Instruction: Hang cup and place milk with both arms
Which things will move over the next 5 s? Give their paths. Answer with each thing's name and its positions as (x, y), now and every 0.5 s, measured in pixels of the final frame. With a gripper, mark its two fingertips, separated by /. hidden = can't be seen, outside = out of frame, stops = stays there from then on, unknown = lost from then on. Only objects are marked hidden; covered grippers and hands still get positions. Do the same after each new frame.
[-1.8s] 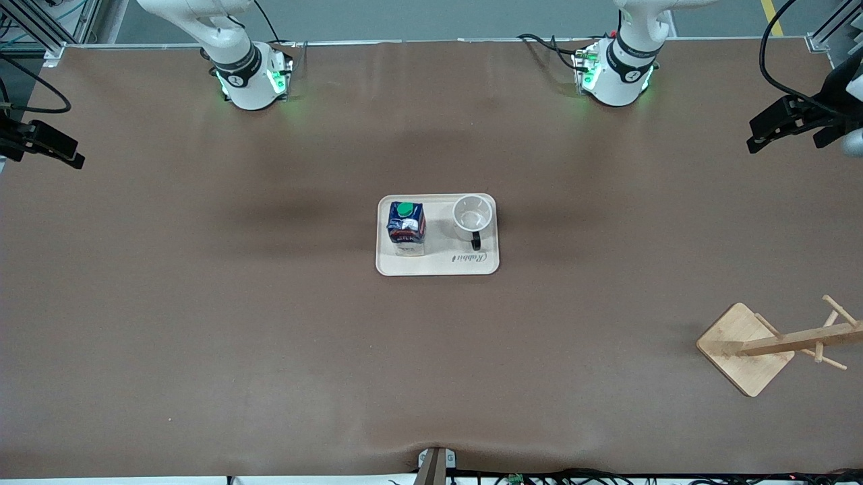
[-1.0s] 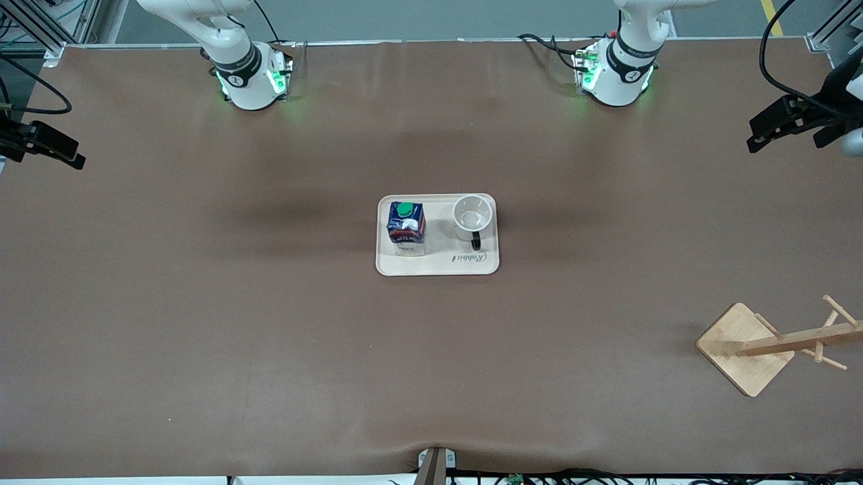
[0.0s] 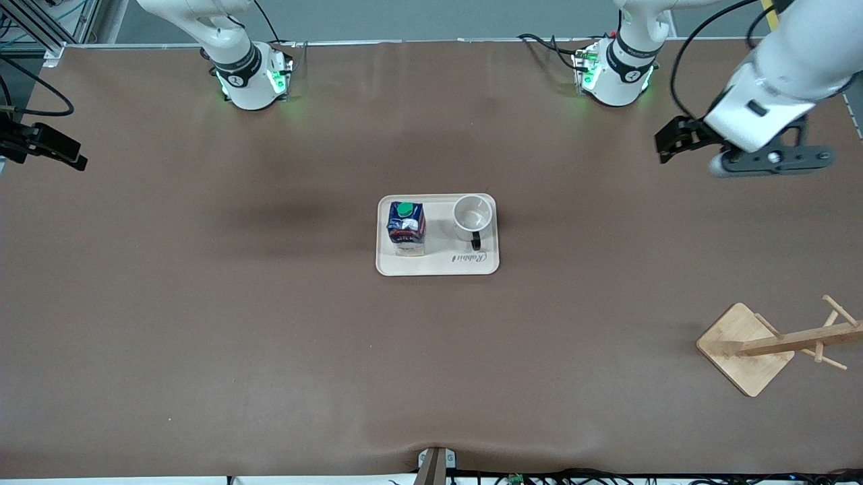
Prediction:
white smiley mug: (472, 216) (472, 216) (472, 216) (472, 216) (472, 216) (472, 216) (472, 216) (480, 230) (512, 249) (593, 264) (679, 274)
robot's left gripper: (664, 158)/(720, 156) (569, 185)/(615, 179) (509, 201)/(549, 193) (485, 210)/(522, 202) (478, 210)/(508, 205) (479, 212)/(501, 209) (487, 218)/(493, 217) (495, 232)/(497, 231) (529, 242)/(531, 241) (617, 263)/(620, 263) (719, 278)/(722, 278)
robot's right gripper: (27, 158)/(83, 165) (38, 163)/(93, 168) (38, 166)/(93, 171) (41, 170)/(96, 175) (43, 171)/(97, 177) (44, 174)/(99, 179) (46, 175)/(100, 180) (48, 177)/(102, 182) (48, 178)/(102, 183) (61, 184)/(114, 188) (130, 205)/(180, 203)

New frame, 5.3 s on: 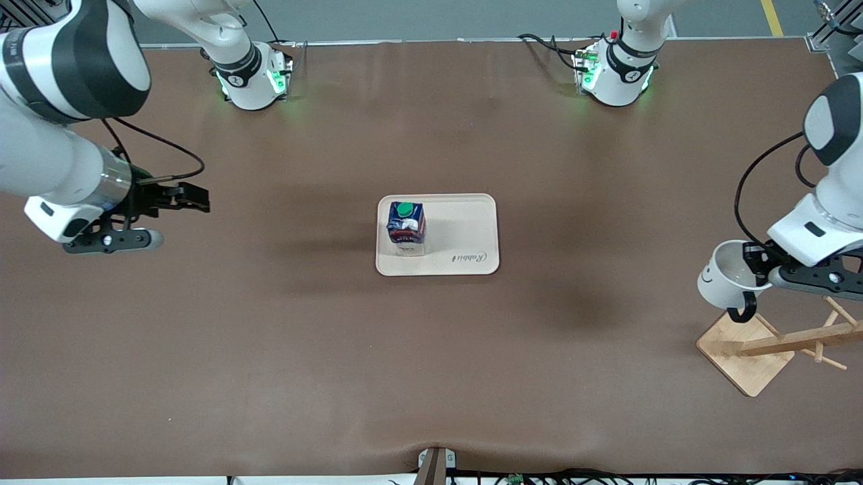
white smiley mug: (728, 276) (762, 268) (773, 261) (799, 257) (815, 265) (821, 274) (817, 306) (810, 329) (808, 309) (808, 310) (805, 318)
blue milk carton: (407, 226) (407, 226) (407, 226) (407, 226) (407, 226) (407, 226) (407, 226) (407, 226) (405, 228) (379, 238) (320, 254)
robot's left gripper: (760, 282)/(764, 283) (792, 279)/(795, 280) (802, 273)/(805, 274) (830, 268)/(834, 269) (847, 278)/(851, 279) (855, 287)/(858, 288) (855, 291)/(860, 294) (829, 282)/outside (808, 263)/(859, 280) (771, 247)/(823, 259) (752, 232)/(805, 238)
robot's right gripper: (161, 211)/(208, 206) (235, 213)/(281, 212) (305, 212)/(348, 217) (358, 210)/(400, 214) (378, 215)/(418, 222) (380, 219)/(419, 226) (387, 220)/(426, 227) (389, 226)/(416, 231) (392, 227)/(413, 231) (364, 237)/(387, 243) (294, 253)/(316, 263)

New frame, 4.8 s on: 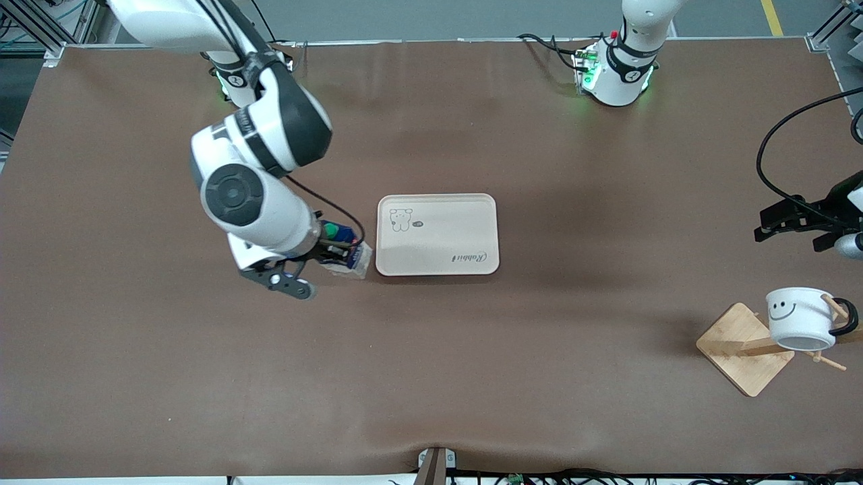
blue milk carton: (341, 251) (282, 260) (223, 270) (174, 275) (170, 269) stops
robot's left gripper: (759, 237)/(813, 246) (747, 224)/(802, 226) (746, 201)/(806, 203) (743, 179)/(807, 180) (746, 169)/(809, 168) (746, 166)/(809, 166) (744, 164)/(806, 161) (740, 155)/(801, 151) (734, 153)/(793, 150) (732, 145)/(791, 142) (734, 145)/(793, 142)
robot's right gripper: (317, 247)/(340, 256) (247, 260)/(269, 269) (188, 266)/(210, 275) (138, 277)/(160, 283) (138, 271)/(160, 276) (138, 269)/(160, 274) (137, 268)/(161, 274) (131, 264)/(169, 273) (131, 264)/(169, 273) (110, 278)/(152, 286) (73, 286)/(120, 293)

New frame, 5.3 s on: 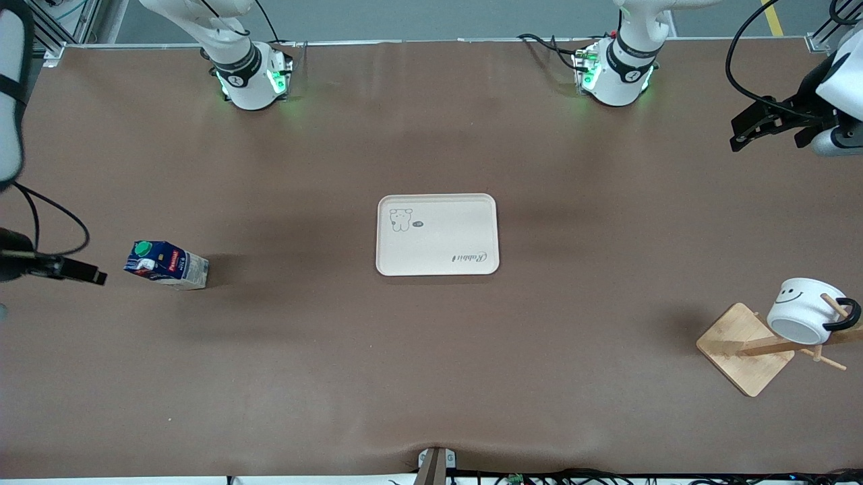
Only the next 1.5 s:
robot's right gripper: (59, 274)/(103, 280) (29, 215)/(78, 219) (21, 184)/(76, 188) (23, 183)/(78, 187)

